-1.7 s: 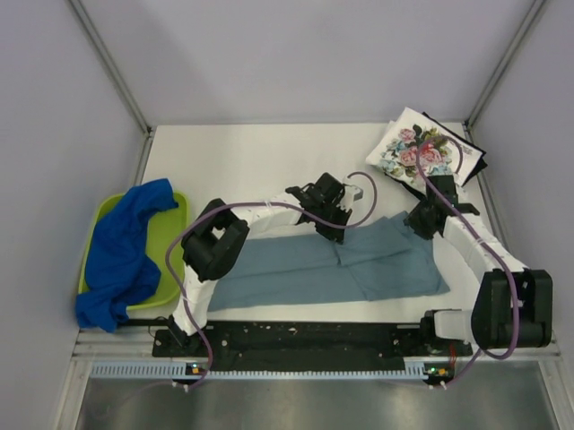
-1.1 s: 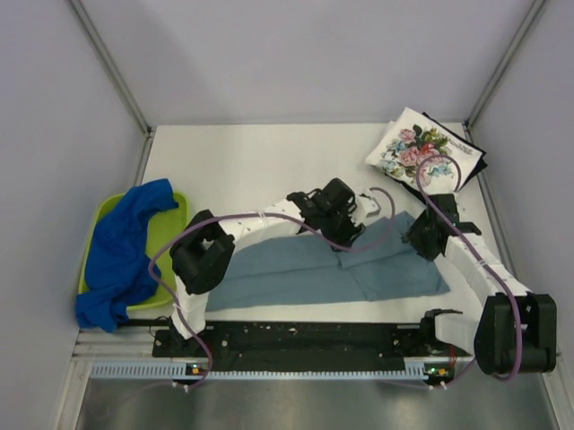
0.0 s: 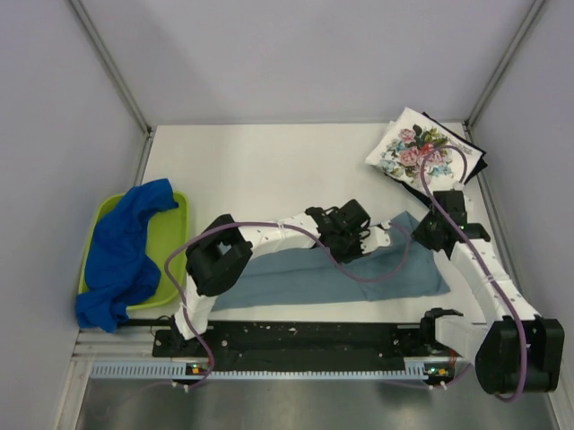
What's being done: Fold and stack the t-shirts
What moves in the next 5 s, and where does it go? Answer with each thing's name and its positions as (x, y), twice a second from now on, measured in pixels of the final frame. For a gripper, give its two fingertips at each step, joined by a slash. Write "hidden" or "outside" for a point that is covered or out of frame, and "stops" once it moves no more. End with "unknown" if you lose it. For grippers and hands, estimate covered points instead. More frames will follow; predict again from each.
grey-blue t-shirt: (334, 267) (332, 267) (330, 268) (329, 268) (329, 268) (329, 268) (329, 268) (329, 268) (329, 268) (317, 261) (302, 254)
robot's left gripper: (349, 261)/(349, 261) (347, 264)/(347, 264) (331, 249)/(331, 264) (236, 232)/(243, 243) (225, 239)/(233, 247) (225, 238)/(233, 247) (225, 239)/(233, 247) (225, 238)/(233, 247) (223, 231)/(232, 241) (212, 245)/(218, 253) (198, 263)/(203, 271)
robot's right gripper: (416, 237)/(416, 237) (413, 266)/(413, 266) (414, 235)/(425, 244) (413, 227)/(419, 230) (423, 237)/(423, 237) (411, 220)/(424, 227) (416, 239)/(416, 239) (421, 242)/(425, 245) (425, 221)/(434, 226) (413, 230)/(413, 230) (361, 190)/(361, 190)

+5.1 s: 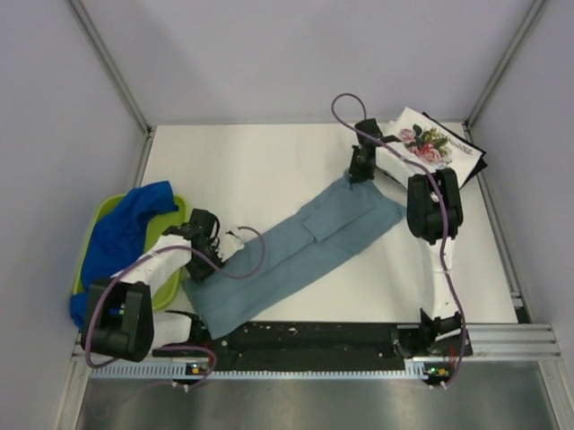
grey-blue t-shirt: (295, 252) (285, 248) (285, 248) (277, 244) (292, 230) (297, 226) (298, 226) (298, 226) (298, 226) (301, 216) (305, 203)
robot's left gripper: (196, 272)/(202, 281) (196, 288)/(202, 302) (200, 275)/(208, 288) (202, 277)/(211, 290) (224, 281)/(229, 296) (240, 278)/(242, 295) (249, 279)/(245, 300) (243, 302)/(234, 323) (243, 304)/(239, 313) (247, 297)/(247, 297) (270, 231)/(270, 231)
robot's right gripper: (350, 182)/(350, 182) (322, 163)/(327, 165) (359, 183)/(373, 186) (354, 192)/(355, 192) (337, 160)/(337, 160) (335, 140)/(349, 145) (309, 234)/(317, 211) (310, 326)/(301, 305) (304, 324)/(299, 315) (306, 304)/(306, 304) (327, 228)/(327, 228)

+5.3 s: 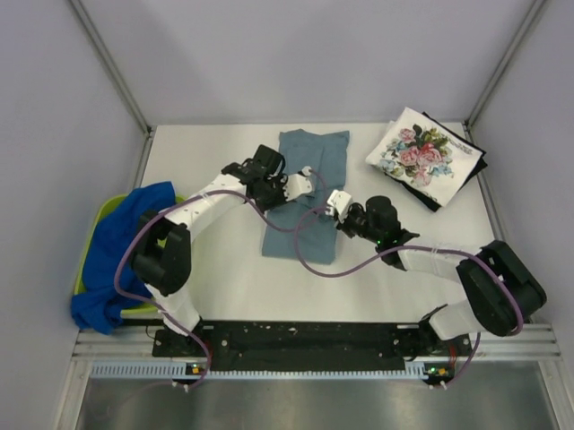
grey-blue t-shirt: (307, 196) (307, 193) (308, 192) (308, 192) (308, 192) (308, 195) (309, 225) (306, 249) (307, 245) (307, 247) (307, 250)
robot's left gripper: (274, 207)/(274, 207) (278, 197)/(278, 197) (266, 152)/(274, 163) (270, 220)/(271, 239) (275, 240)/(273, 258) (273, 245)/(273, 245) (257, 267)/(257, 267) (262, 246)/(262, 246) (276, 212)/(276, 212) (276, 212)/(276, 212) (257, 249)/(257, 249)
robot's right gripper: (331, 214)/(331, 214) (334, 202)/(334, 202) (343, 184)/(350, 177) (328, 256)/(329, 237) (330, 260)/(328, 243) (329, 252)/(329, 252) (328, 271)/(328, 271) (340, 249)/(340, 248) (344, 219)/(345, 218) (344, 220)/(344, 220) (333, 264)/(333, 263)

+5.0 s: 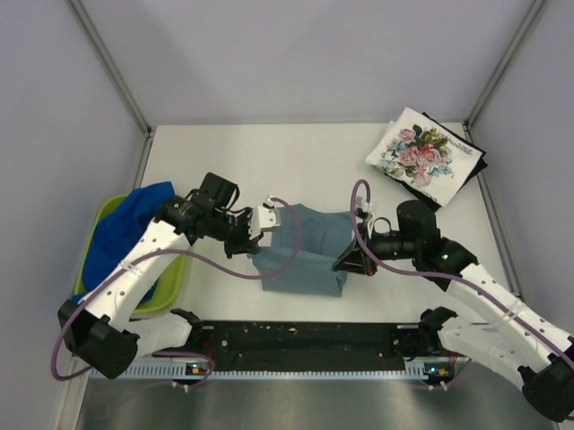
grey-blue t-shirt: (307, 250) (306, 252) (307, 248) (310, 241) (312, 239) (312, 239) (312, 239) (312, 238) (312, 234) (313, 227) (328, 193)
robot's left gripper: (257, 250)/(257, 250) (262, 247)/(262, 247) (276, 215)/(276, 215) (285, 206)/(285, 206) (276, 185)/(281, 192) (289, 211)/(292, 215) (283, 224)/(288, 229) (281, 226)/(287, 231) (280, 226)/(286, 231) (261, 207)/(271, 215) (253, 198)/(264, 206)
robot's right gripper: (333, 266)/(333, 265) (335, 260)/(335, 260) (343, 226)/(343, 226) (347, 220)/(347, 220) (353, 209)/(361, 209) (337, 224)/(341, 224) (344, 231)/(363, 235) (332, 222)/(348, 229) (335, 226)/(337, 227) (336, 209)/(337, 209) (344, 178)/(345, 178)

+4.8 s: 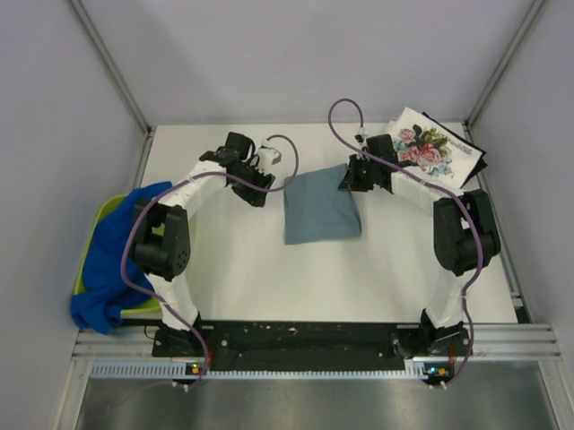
grey-blue t-shirt: (321, 206) (339, 174) (367, 134) (391, 132) (407, 136) (415, 148) (422, 156) (424, 158) stops
robot's left gripper: (253, 197)/(264, 205) (252, 198)/(263, 206) (251, 198)/(262, 207) (250, 199)/(261, 207) (250, 199)/(261, 208) (249, 202)/(260, 211) (249, 202)/(260, 211) (248, 202)/(259, 211) (245, 196)/(256, 206) (230, 210)/(242, 220) (220, 211)/(239, 224)
robot's right gripper: (340, 188)/(341, 188) (355, 155)/(355, 155) (375, 114)/(375, 115) (411, 114)/(412, 115) (431, 120)/(432, 121) (447, 144)/(448, 145) (457, 157)/(461, 159) (486, 163)/(498, 169) (479, 158)/(483, 160) (467, 159)/(474, 162) (453, 151)/(485, 162)

